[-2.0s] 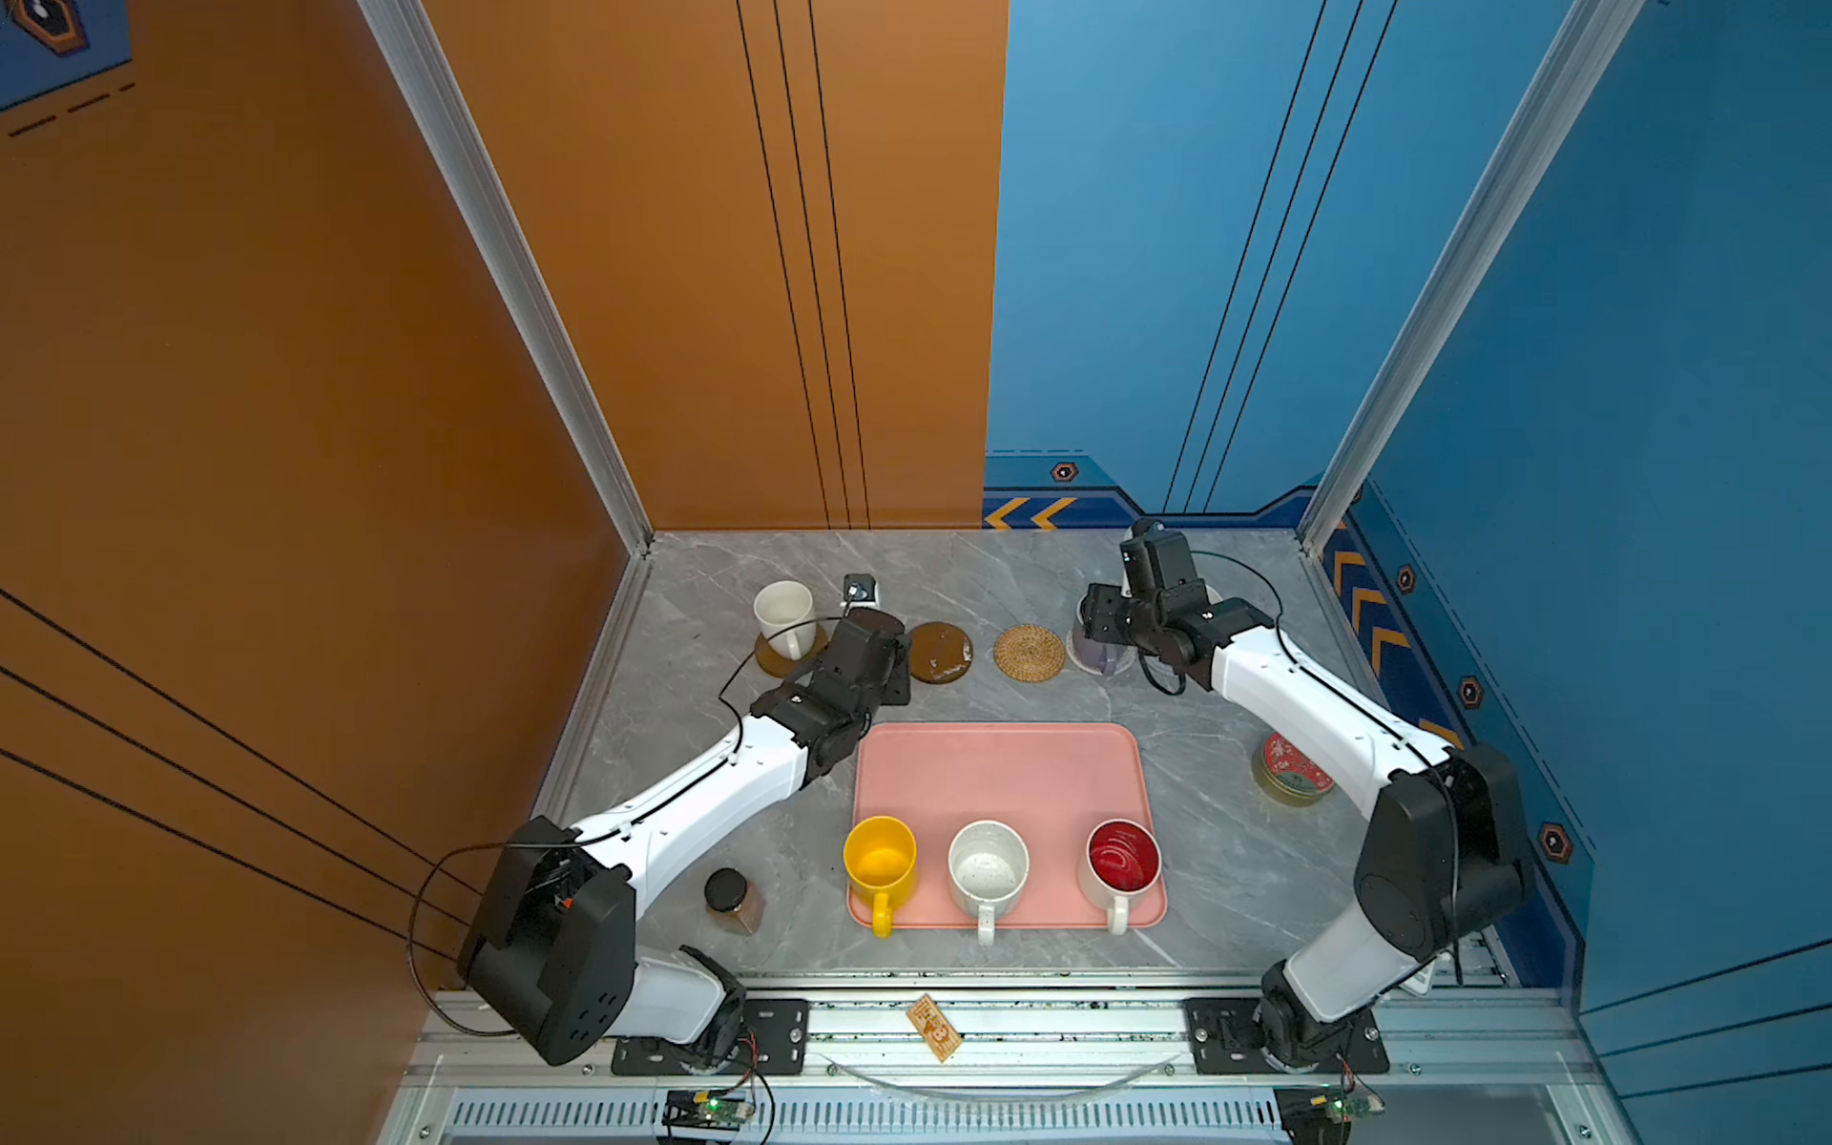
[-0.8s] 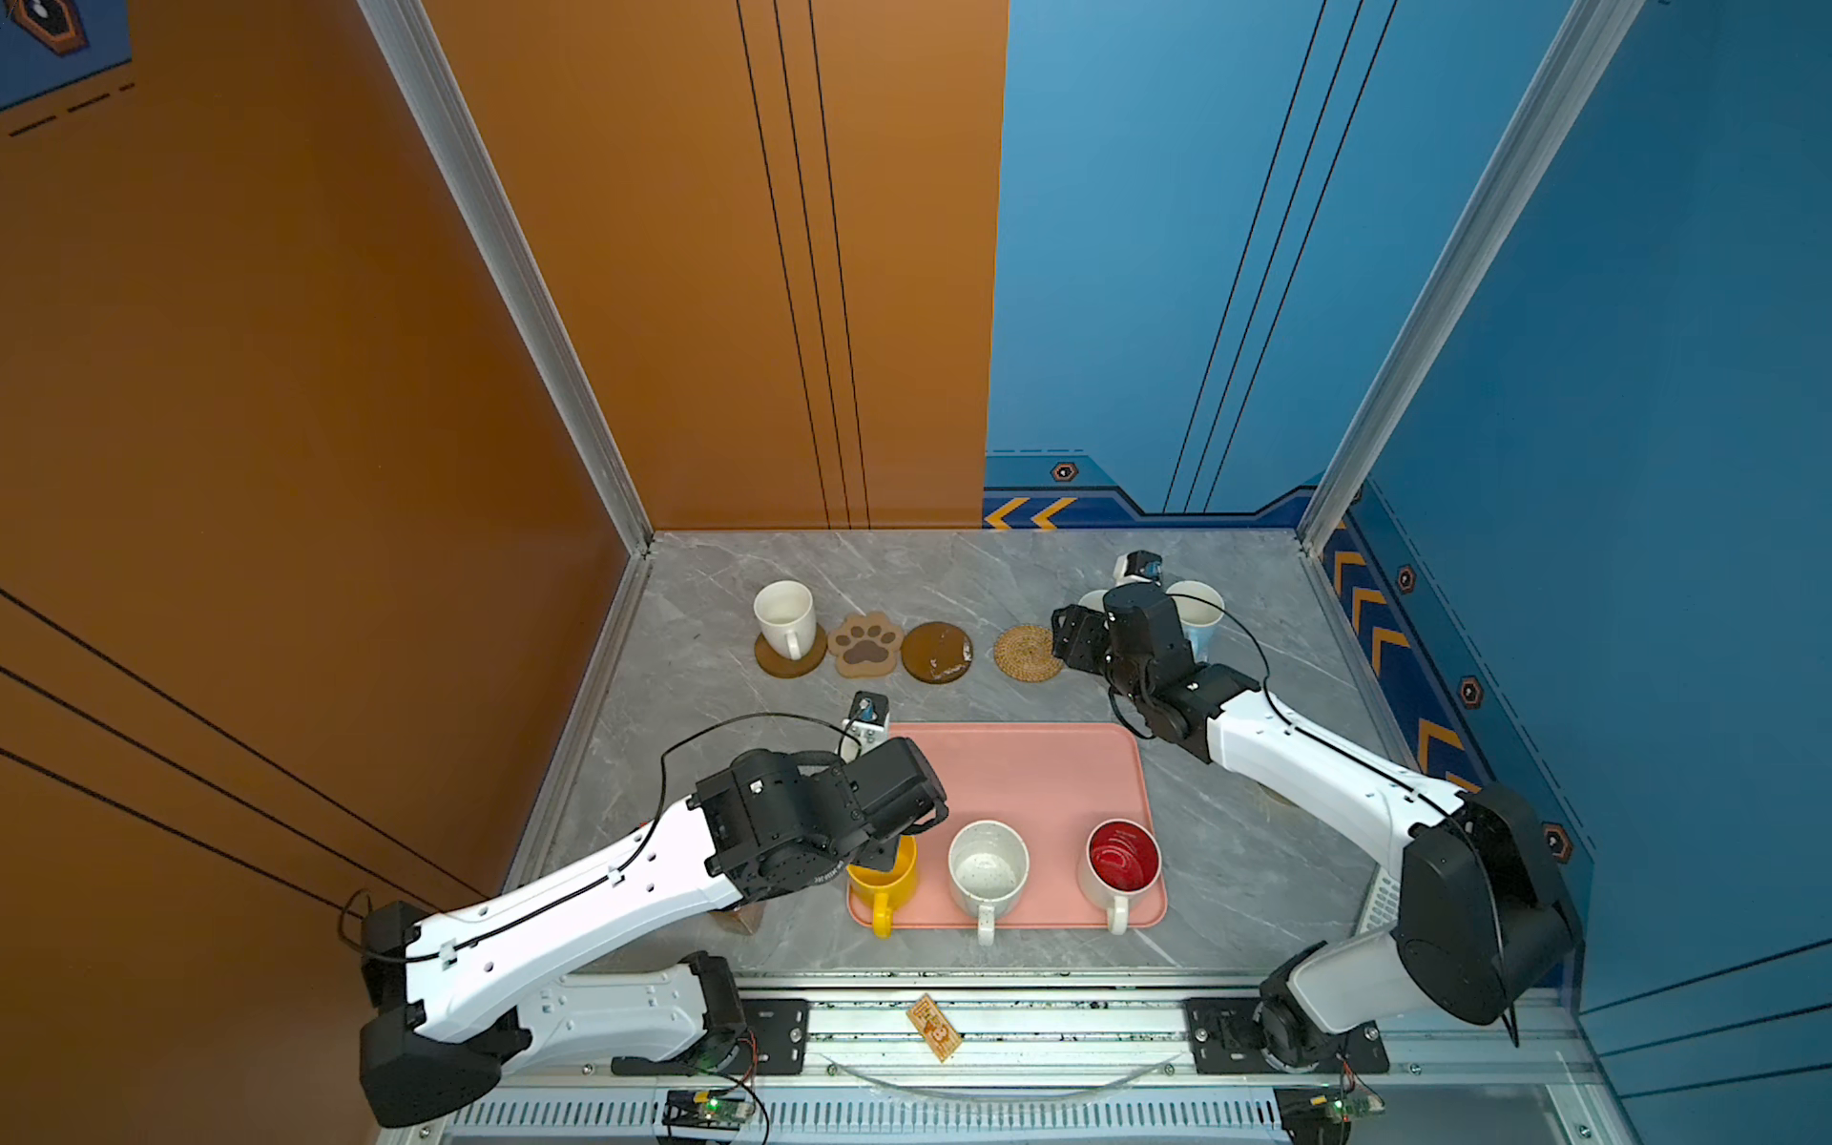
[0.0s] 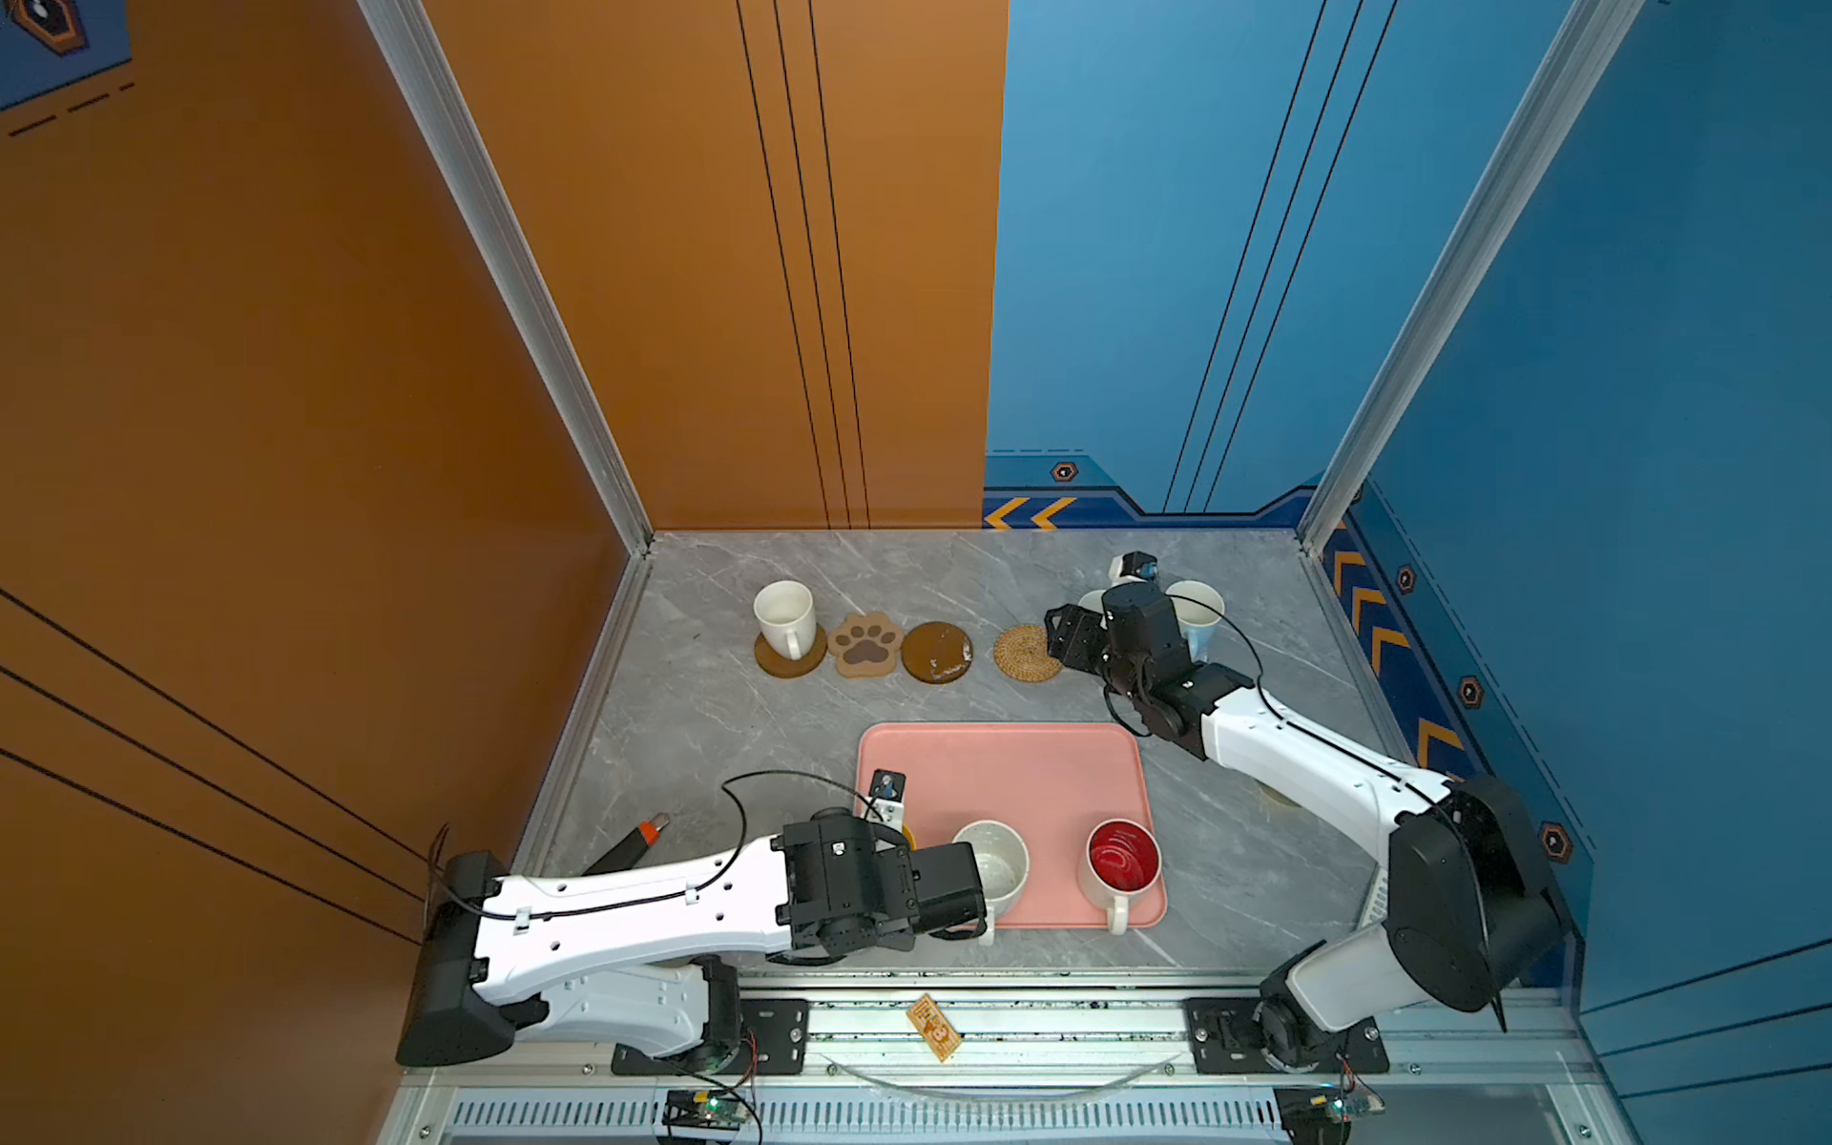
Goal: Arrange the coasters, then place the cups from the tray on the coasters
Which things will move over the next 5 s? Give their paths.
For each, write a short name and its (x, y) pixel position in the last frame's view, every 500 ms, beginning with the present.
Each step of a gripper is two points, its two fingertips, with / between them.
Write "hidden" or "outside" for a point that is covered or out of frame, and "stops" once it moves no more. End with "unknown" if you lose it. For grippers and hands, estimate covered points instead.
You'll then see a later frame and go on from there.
yellow mug: (882, 867) (882, 867) (882, 867) (882, 867) (882, 867) (882, 867) (882, 865) (884, 858) (887, 847) (880, 799) (872, 751)
robot's left gripper: (849, 891)/(894, 901) (856, 909)/(899, 916) (858, 910)/(898, 913) (857, 907)/(890, 908) (866, 907)/(892, 907) (874, 908)/(887, 908) (873, 905)/(886, 905) (875, 893)/(888, 894) (878, 881)/(891, 882) (877, 866)/(890, 867) (864, 806)/(877, 806)

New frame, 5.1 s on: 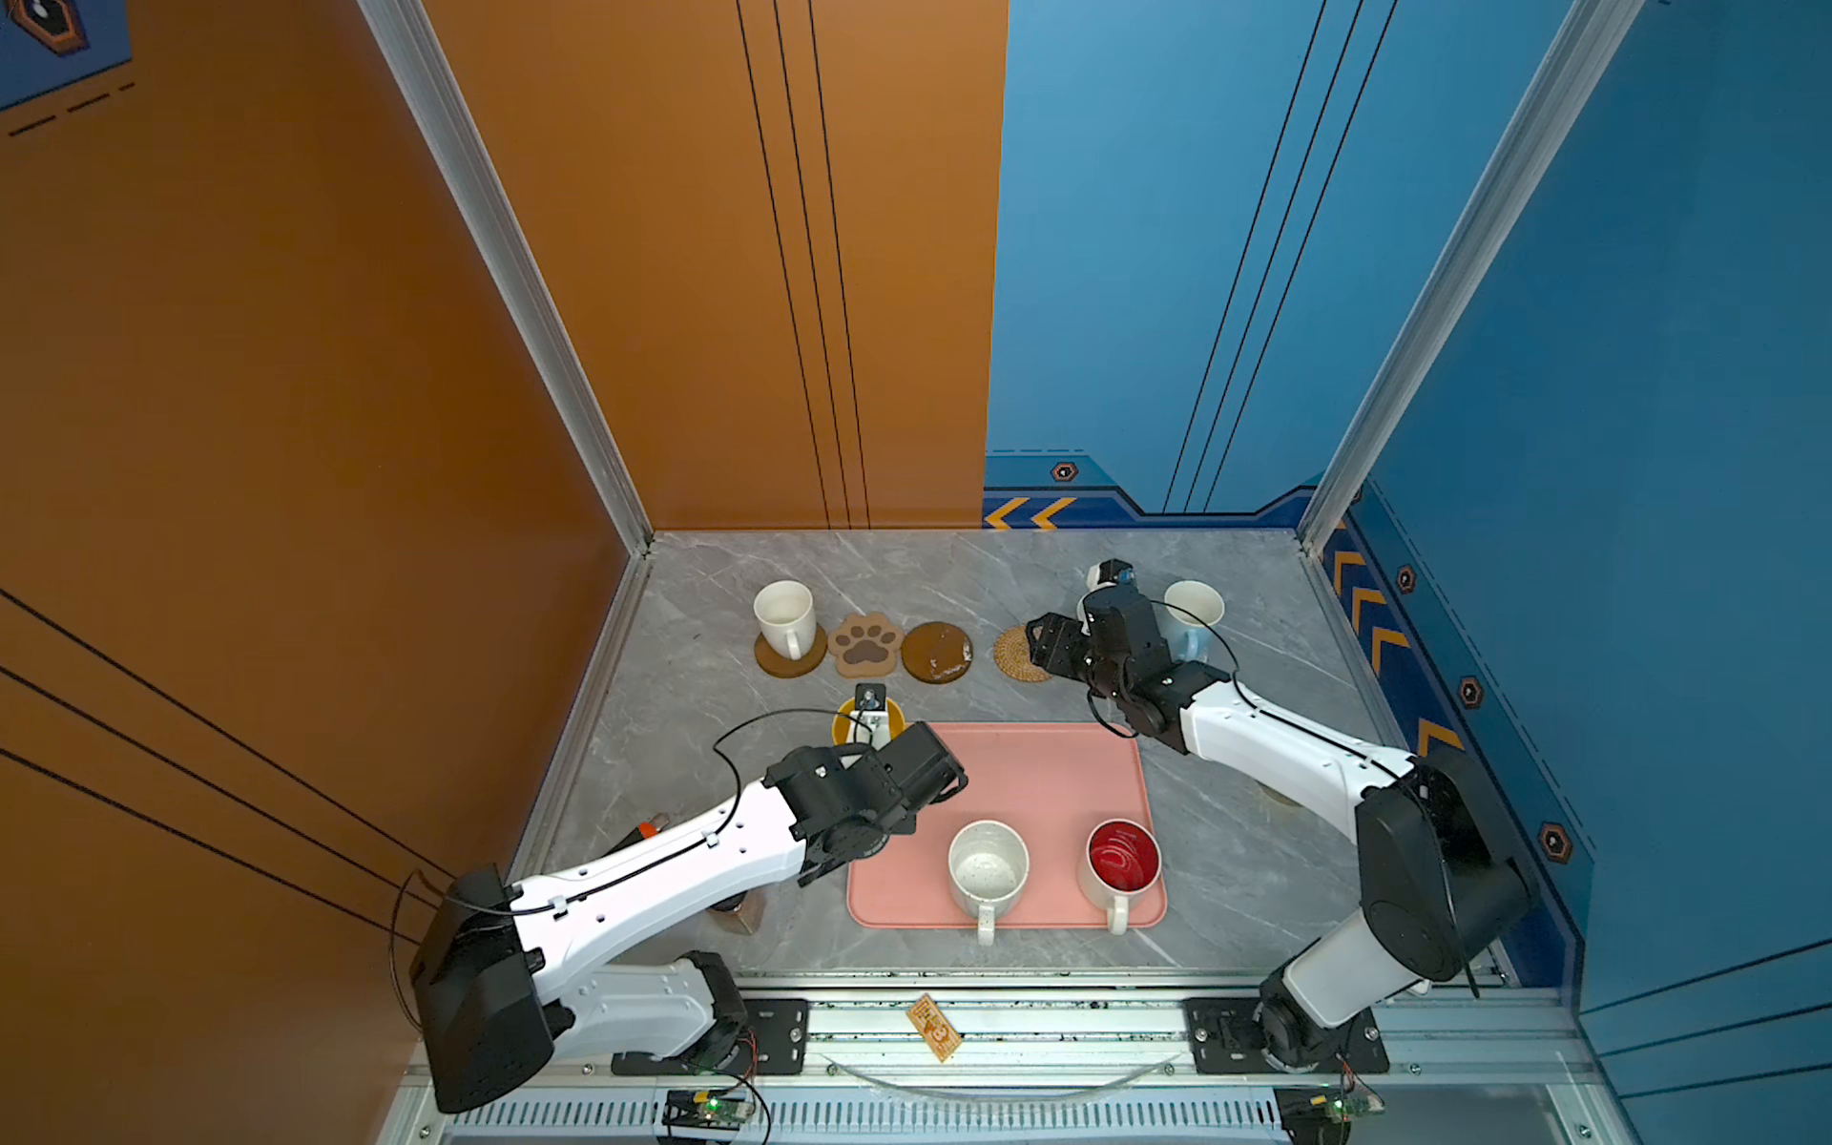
yellow mug: (870, 741) (873, 681) hidden hidden hidden hidden hidden hidden hidden hidden hidden
robot's left gripper: (866, 783)/(878, 784) (880, 693)/(892, 693) (851, 662)/(861, 661) (863, 646)/(873, 645) (867, 648)/(877, 647) (867, 647)/(877, 647) (866, 649)/(876, 649) (857, 656)/(867, 656) (857, 656)/(867, 656) (855, 657)/(872, 655) (853, 659)/(886, 657)

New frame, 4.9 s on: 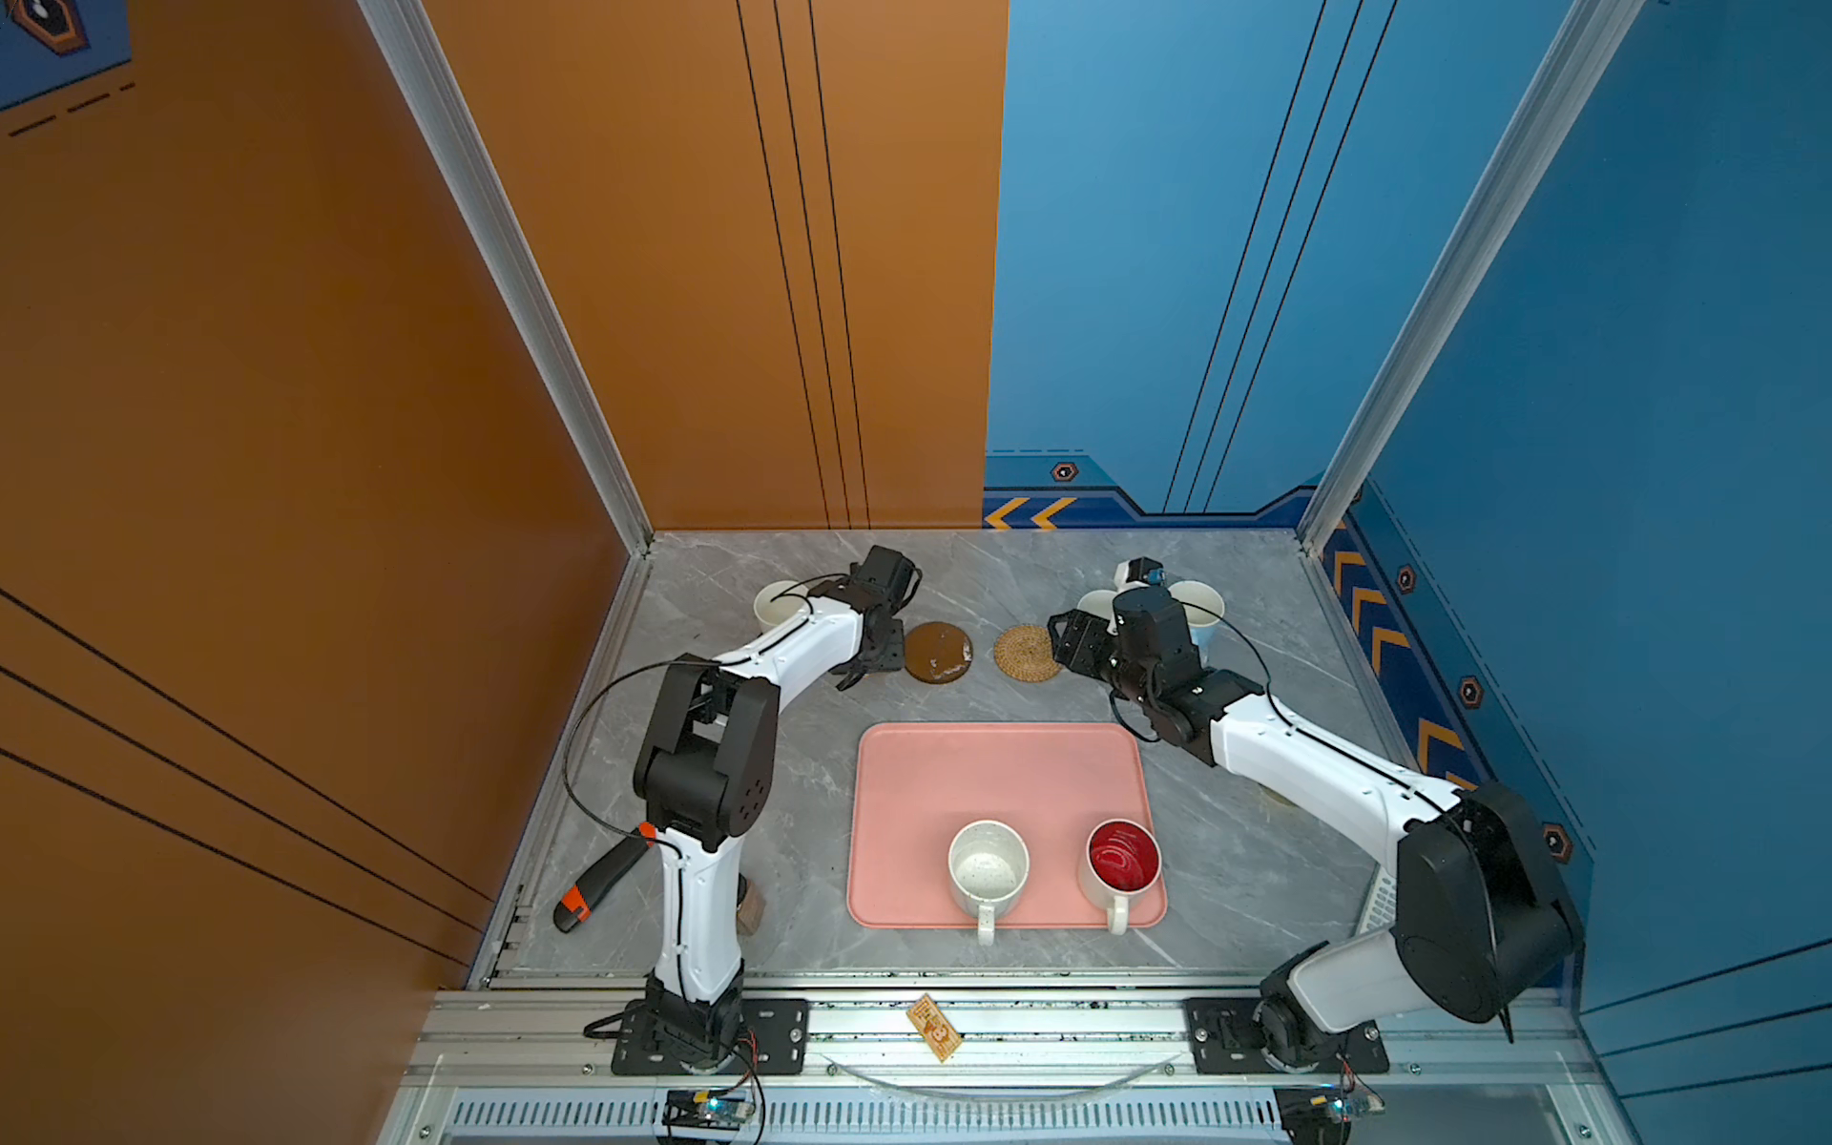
white mug with red interior: (1119, 867) (1119, 867) (1119, 867) (1119, 867) (1119, 867) (1119, 867) (1119, 867) (1119, 867) (1119, 862) (1117, 838) (1085, 780)
robot's left gripper: (852, 659)/(885, 657) (853, 620)/(894, 618) (855, 652)/(898, 652) (862, 641)/(905, 639) stops
robot's right gripper: (1054, 623)/(1096, 637) (1063, 625)/(1112, 638) (1074, 673)/(1136, 668) (1128, 799)/(1189, 785) (1149, 872)/(1211, 870) (1104, 902)/(1162, 903) (1100, 907)/(1138, 908) (1107, 910)/(1127, 911) (1118, 910)/(1127, 910) (1116, 896)/(1126, 895) (1093, 826)/(1101, 826)

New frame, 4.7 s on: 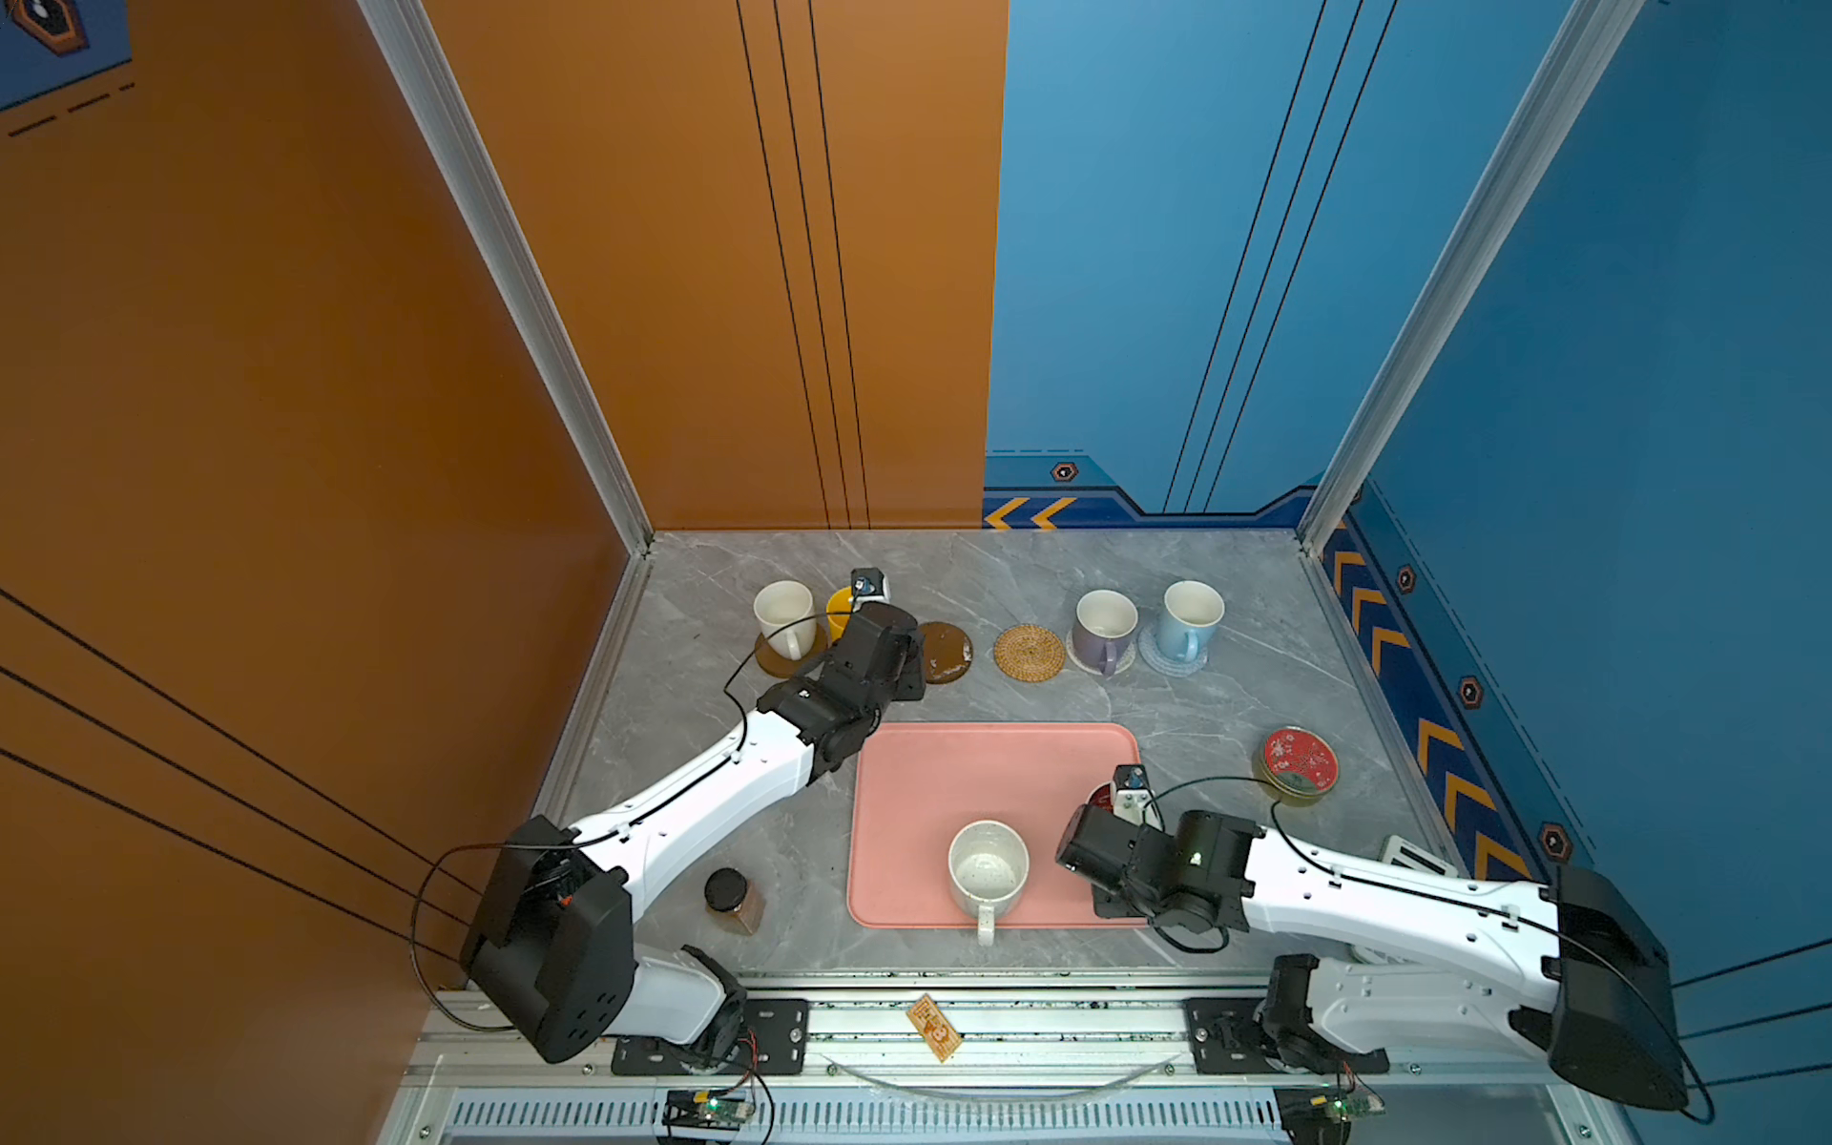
white mug with red interior: (1116, 830) (1069, 755) (1028, 684) (1026, 649) stops
robot's left gripper: (872, 647)/(914, 645) (872, 647)/(913, 645) (865, 643)/(906, 641) (854, 643)/(895, 639) (854, 643)/(895, 639) (853, 646)/(894, 643) (852, 647)/(894, 643) (851, 647)/(893, 644) (850, 646)/(892, 642) (897, 671)/(939, 678) (938, 798)/(977, 819)
robot's right gripper: (1117, 879)/(1126, 878) (1075, 801)/(1084, 800) (1030, 723)/(1038, 722) (1023, 674)/(1030, 673) (1031, 660)/(1038, 660) (1028, 665)/(1035, 664) (1030, 666)/(1037, 665) (1028, 667)/(1039, 666) (1013, 667)/(1051, 664) (1016, 612)/(1068, 614) (1061, 639)/(1117, 647)

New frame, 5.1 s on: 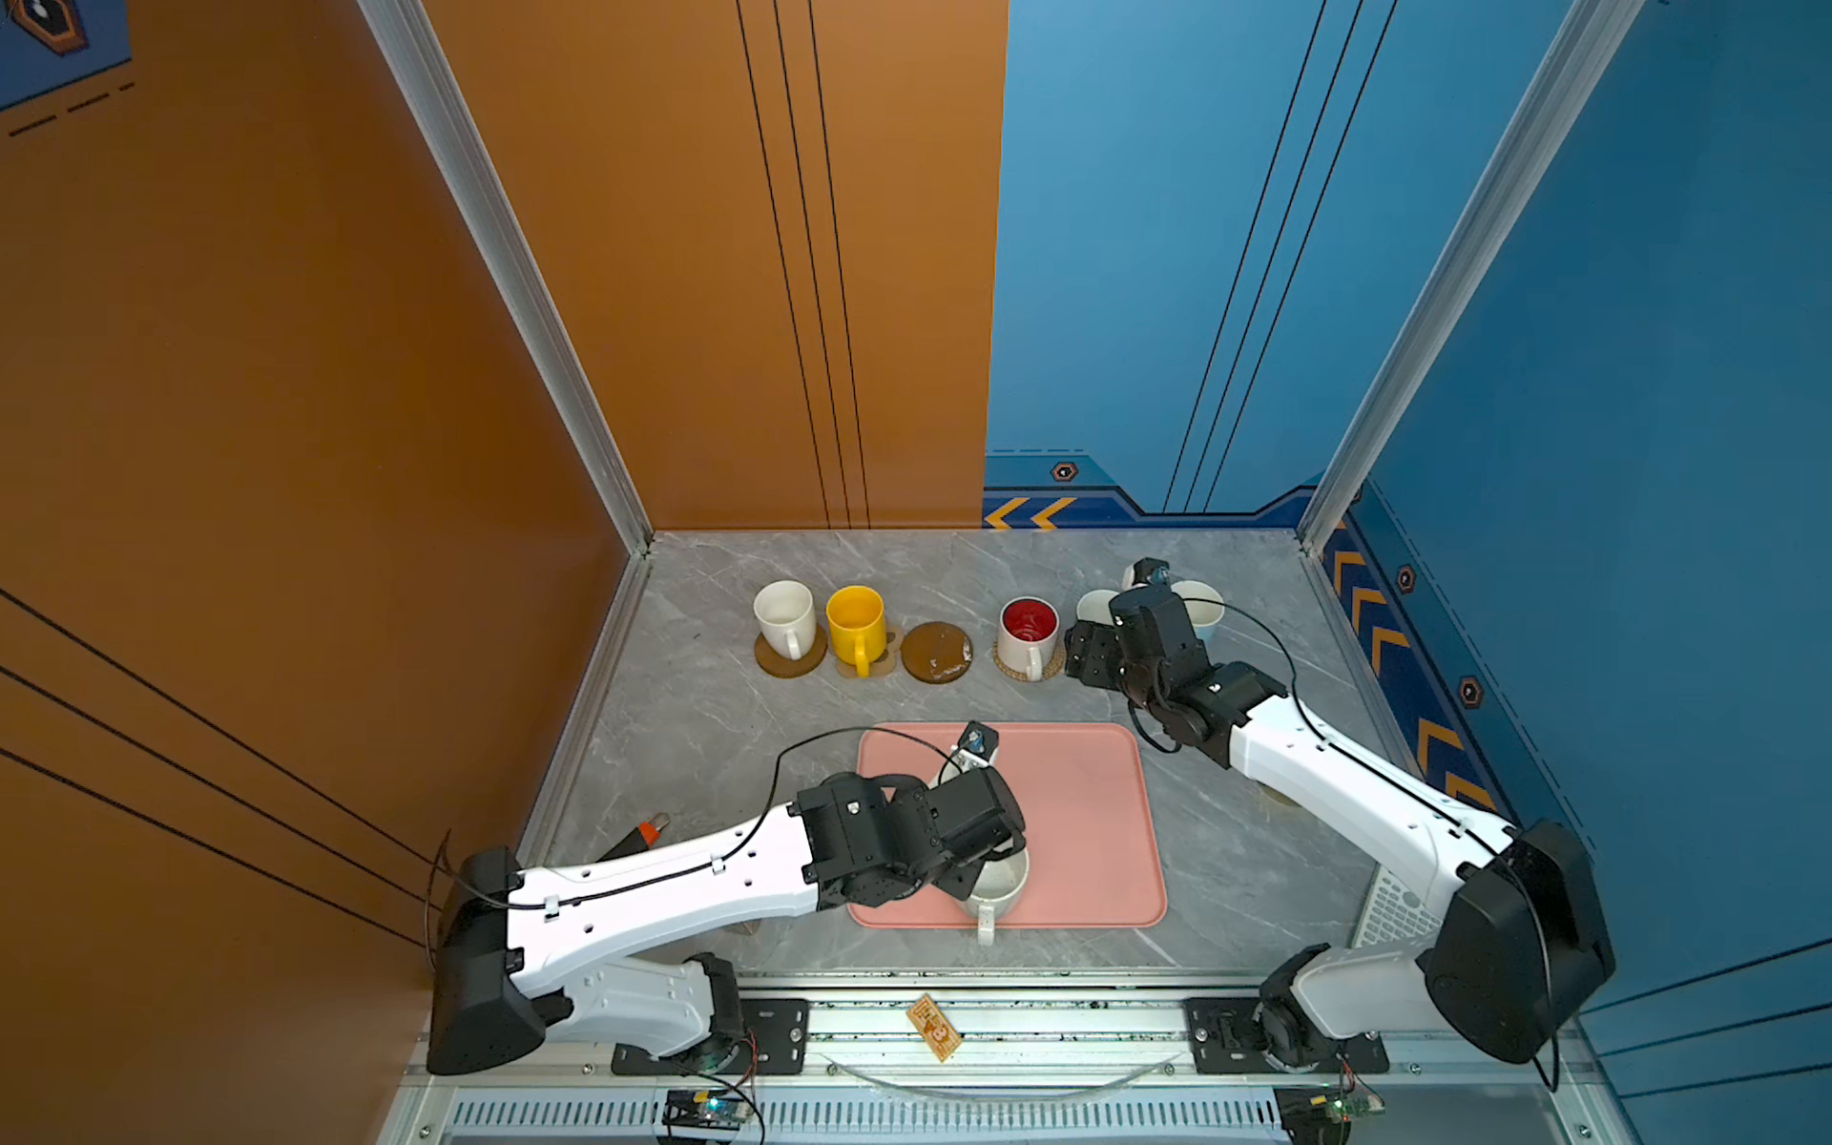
plain white mug: (988, 873) (988, 873) (988, 873) (988, 873) (988, 873) (988, 869) (975, 836) (954, 753) (943, 676) (939, 637) hidden
robot's left gripper: (939, 819)/(978, 841) (952, 887)/(997, 912) (957, 902)/(1007, 927) (962, 906)/(1002, 923) (962, 908)/(990, 918) (968, 912)/(982, 917) (961, 882)/(976, 885) (940, 795)/(954, 798) (940, 702)/(953, 704) (930, 658)/(942, 659) (932, 655)/(944, 656)

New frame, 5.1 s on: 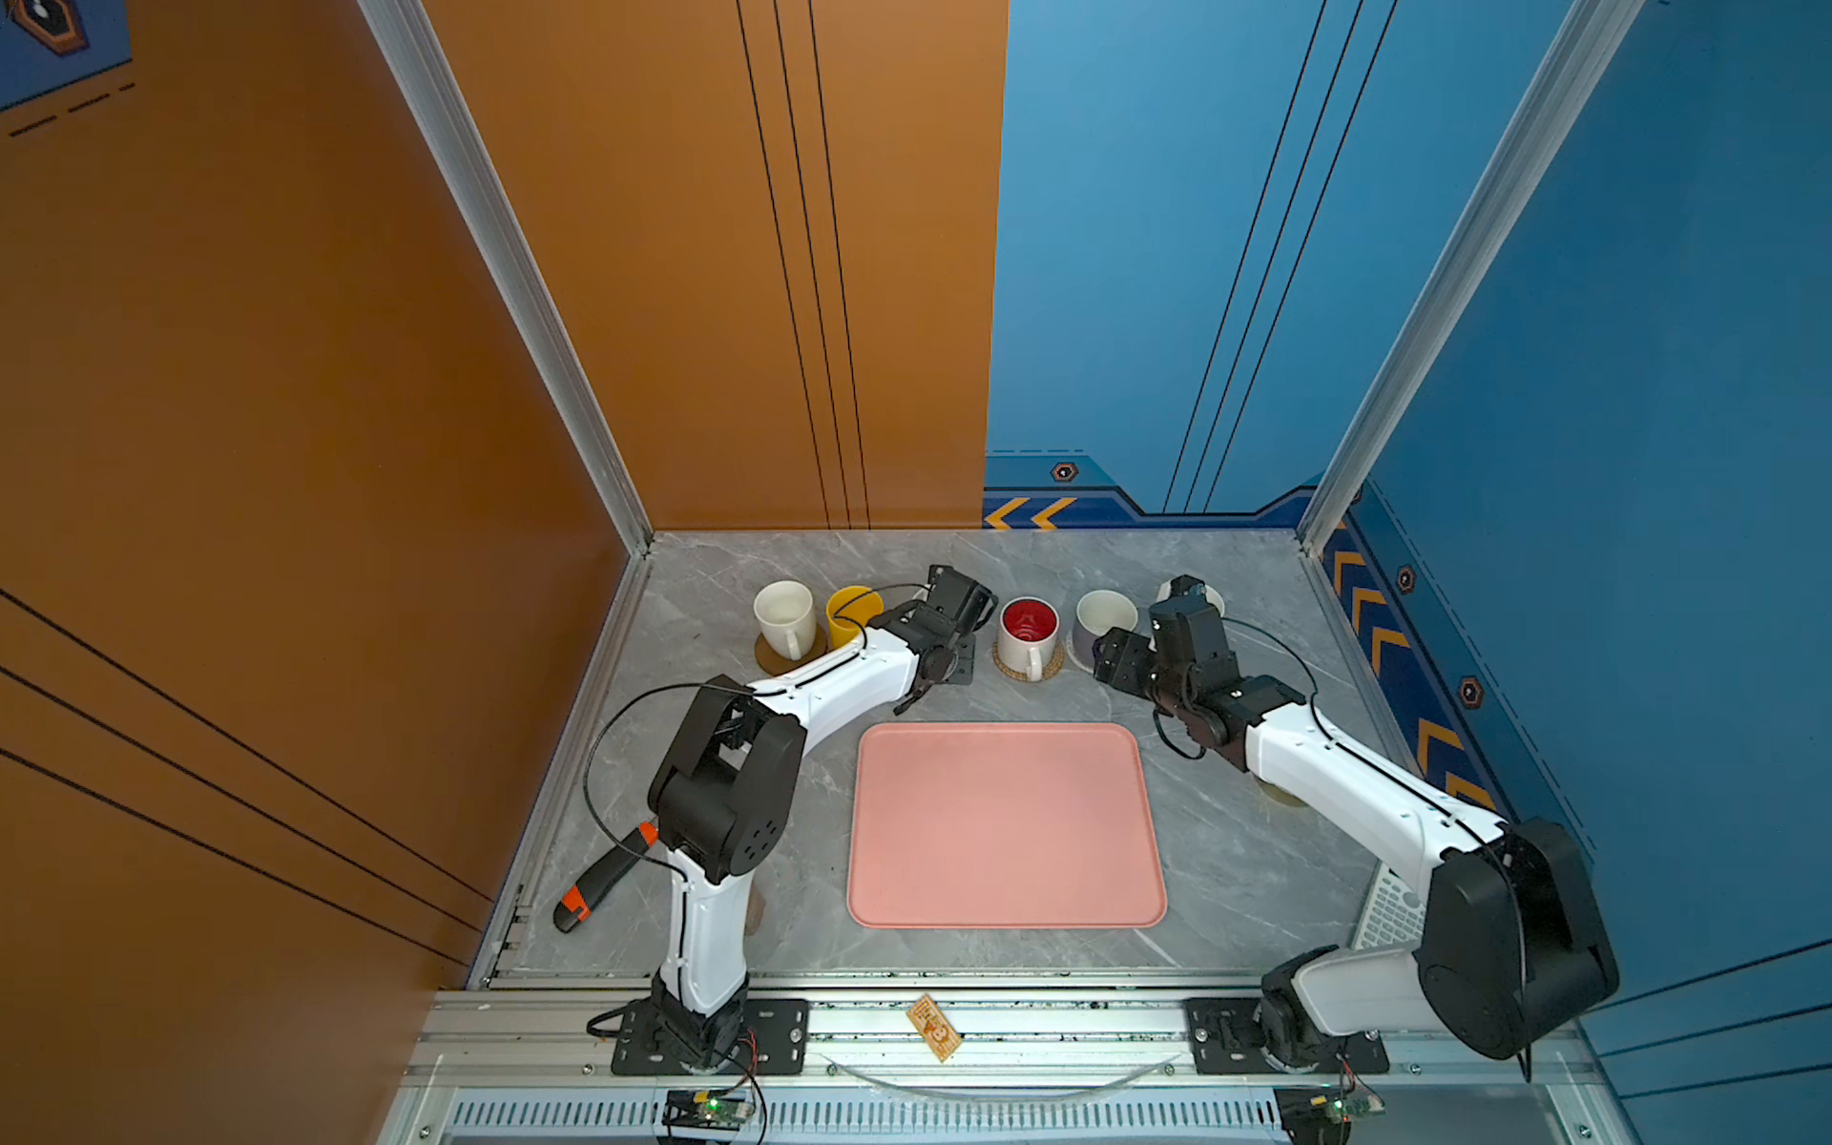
robot's left gripper: (933, 653)/(945, 655) (933, 652)/(945, 654) (932, 659)/(943, 660) (927, 654)/(945, 656) (915, 639)/(955, 642) (795, 613)/(871, 622) (697, 709)/(772, 704) (719, 709)/(790, 710) (717, 691)/(786, 688) stops
robot's right gripper: (1099, 646)/(1149, 663) (1099, 646)/(1149, 663) (1098, 645)/(1149, 663) (1099, 644)/(1149, 661) (1113, 643)/(1164, 662) (1246, 660)/(1319, 691) (1209, 697)/(1278, 716) (1189, 686)/(1259, 696) stops

